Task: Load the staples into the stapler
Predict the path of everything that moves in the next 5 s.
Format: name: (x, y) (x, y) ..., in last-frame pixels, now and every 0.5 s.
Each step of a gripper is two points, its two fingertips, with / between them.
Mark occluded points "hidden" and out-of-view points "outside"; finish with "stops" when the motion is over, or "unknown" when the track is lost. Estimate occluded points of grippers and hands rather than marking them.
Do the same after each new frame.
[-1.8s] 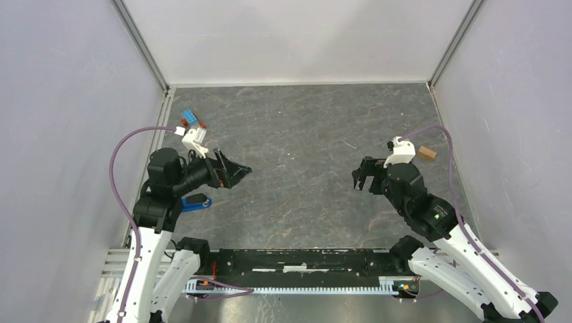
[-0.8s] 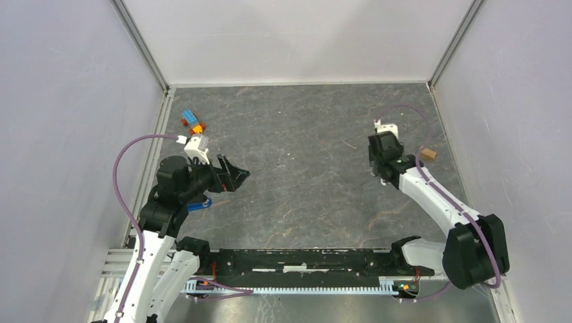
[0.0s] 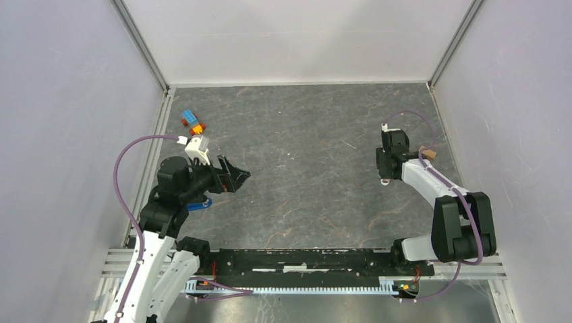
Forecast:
small pink and white stapler: (385, 170) (358, 172) (331, 174) (311, 175) (302, 177) stops
robot's left gripper: (229, 172)/(248, 172) (229, 172)/(247, 172) (241, 167)/(254, 166) (273, 176)/(280, 177) (293, 185)/(299, 188) (295, 185)/(300, 187) (297, 187)/(304, 191) (298, 188)/(298, 188) (291, 182)/(291, 182) (280, 179)/(280, 179) (279, 181)/(279, 181)
robot's right gripper: (384, 175)/(395, 175) (382, 178)/(387, 178) (345, 171)/(349, 171) (308, 184)/(311, 184) (305, 185)/(308, 184) (305, 184)/(308, 183) (305, 185)/(308, 184) (306, 183)/(309, 182) (308, 178)/(311, 176) (308, 183)/(311, 180) (311, 182)/(317, 177)

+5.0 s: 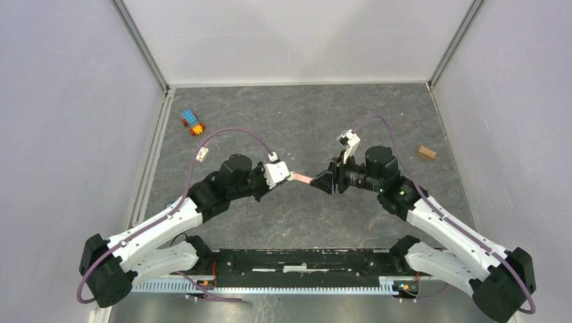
small pink and white stapler: (299, 178) (297, 168) (301, 155) (299, 151) (291, 148) (285, 148) (279, 148) (281, 147) (299, 147) (334, 158) (346, 162)
robot's left gripper: (279, 181)/(279, 181) (286, 176)/(286, 176) (293, 169)/(293, 169) (289, 172)/(289, 172) (285, 171)/(285, 171) (279, 170)/(279, 170) (273, 168)/(273, 168) (277, 167)/(277, 167) (261, 169)/(284, 173) (242, 175)/(266, 177) (230, 188)/(255, 186)
robot's right gripper: (311, 182)/(317, 177) (310, 171)/(318, 166) (303, 160)/(306, 158) (294, 152)/(299, 151) (285, 154)/(295, 152) (275, 152)/(286, 151) (275, 152)/(287, 152) (272, 152)/(279, 151) (285, 151)/(290, 150) (339, 164)/(344, 163) (344, 165)/(349, 164)

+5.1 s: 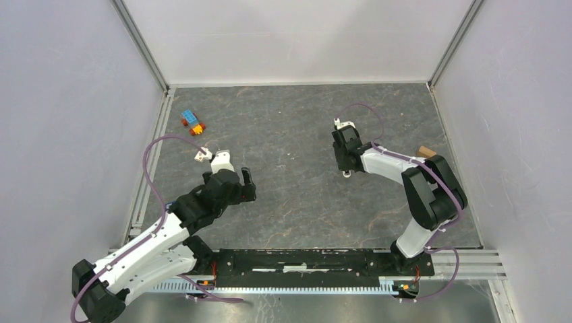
large blue stapler: (190, 204) hidden hidden hidden hidden (197, 200) (223, 181) (255, 170) (266, 168) (267, 165) (263, 164)
robot's left gripper: (228, 189)/(253, 186) (210, 189)/(231, 176) (185, 210)/(195, 190) (190, 210)/(197, 189) (195, 205)/(198, 200) (196, 196)/(199, 190) (217, 185)/(220, 181) (245, 176)/(247, 173) (255, 177)/(258, 175) stops
robot's right gripper: (343, 165)/(350, 164) (336, 163)/(357, 159) (338, 171)/(361, 165) (335, 175)/(357, 168) (333, 175)/(354, 169) (329, 173)/(350, 167) (317, 173)/(333, 167) (289, 185)/(301, 178) (264, 188)/(277, 184) (265, 188)/(274, 186) (268, 186)/(269, 186)

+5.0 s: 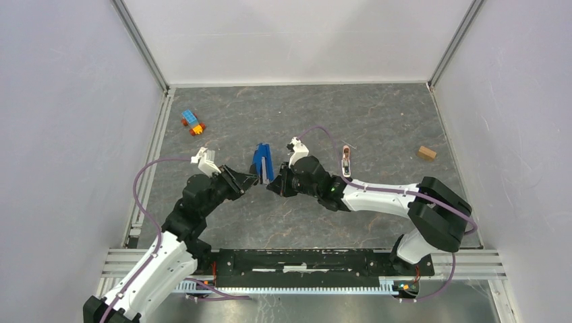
large blue stapler: (263, 164) (271, 171) (276, 187) (269, 207) (277, 206) (283, 196) (286, 175) (286, 175) (287, 175) (289, 176) (287, 181)
robot's left gripper: (254, 178)/(257, 176) (247, 175)/(251, 174) (242, 150)/(248, 149) (241, 142)/(257, 139) (231, 142)/(254, 138) (243, 175)/(262, 175) (264, 191)/(280, 187) (277, 189)/(288, 186) (276, 189)/(280, 188) (266, 182)/(272, 183) (261, 163)/(266, 163)
robot's right gripper: (269, 186)/(269, 186) (283, 196)/(283, 196) (294, 225)/(294, 225) (295, 236)/(295, 236) (290, 231)/(290, 231) (292, 216)/(292, 216) (292, 195)/(292, 195) (292, 195)/(292, 195) (300, 201)/(300, 201) (300, 202)/(300, 202) (306, 211)/(306, 211)

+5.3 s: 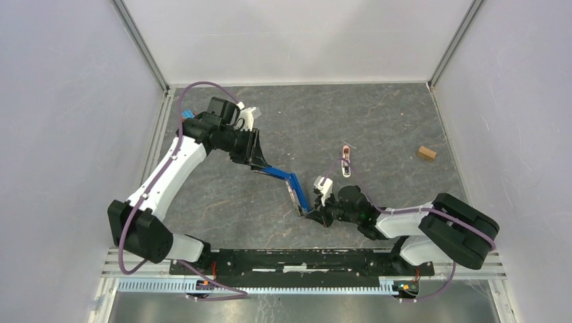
large blue stapler: (287, 184) (287, 185) (271, 196) (259, 202) (257, 201) (261, 199) (268, 198) (270, 198) (277, 195) (283, 192) (288, 190)
robot's left gripper: (260, 164)/(265, 165) (266, 154)/(271, 154) (269, 142)/(279, 141) (257, 128)/(273, 125) (262, 185)/(271, 186) (250, 200)/(263, 198) (253, 195)/(268, 189) (257, 194)/(272, 186) (266, 186)/(279, 177) (270, 180)/(283, 171) (275, 172)/(288, 167)
robot's right gripper: (306, 215)/(306, 215) (304, 221)/(304, 221) (293, 229)/(293, 229) (288, 226)/(288, 226) (285, 219)/(285, 219) (288, 218)/(288, 218) (293, 221)/(293, 221) (293, 220)/(293, 220) (298, 224)/(298, 224) (300, 226)/(300, 226) (302, 224)/(302, 224)

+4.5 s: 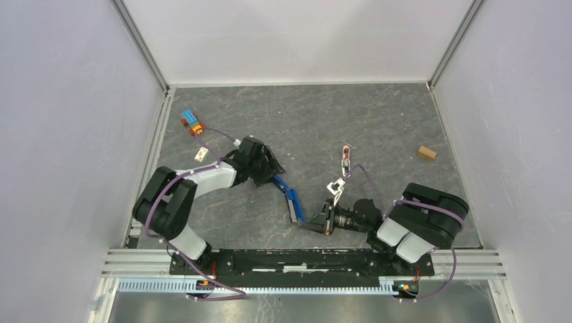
large blue stapler: (283, 192) (288, 190) (292, 188) (294, 188) (294, 188) (293, 188) (292, 191) (291, 194) (293, 191) (296, 183) (299, 174)
robot's left gripper: (270, 179)/(283, 171) (275, 172)/(288, 167) (277, 169)/(288, 166) (278, 165)/(290, 162) (271, 171)/(284, 168) (267, 174)/(270, 172) (272, 181)/(275, 180) (272, 168)/(281, 166) (264, 164)/(279, 160) (283, 180)/(297, 175) (296, 172)/(300, 170)
robot's right gripper: (300, 226)/(300, 226) (303, 224)/(303, 224) (305, 223)/(306, 222) (310, 218)/(318, 215) (292, 204)/(309, 198) (297, 208)/(306, 204) (297, 208)/(301, 206) (299, 217)/(302, 216) (297, 211)/(299, 210) (296, 199)/(298, 199) (297, 196)/(301, 196)

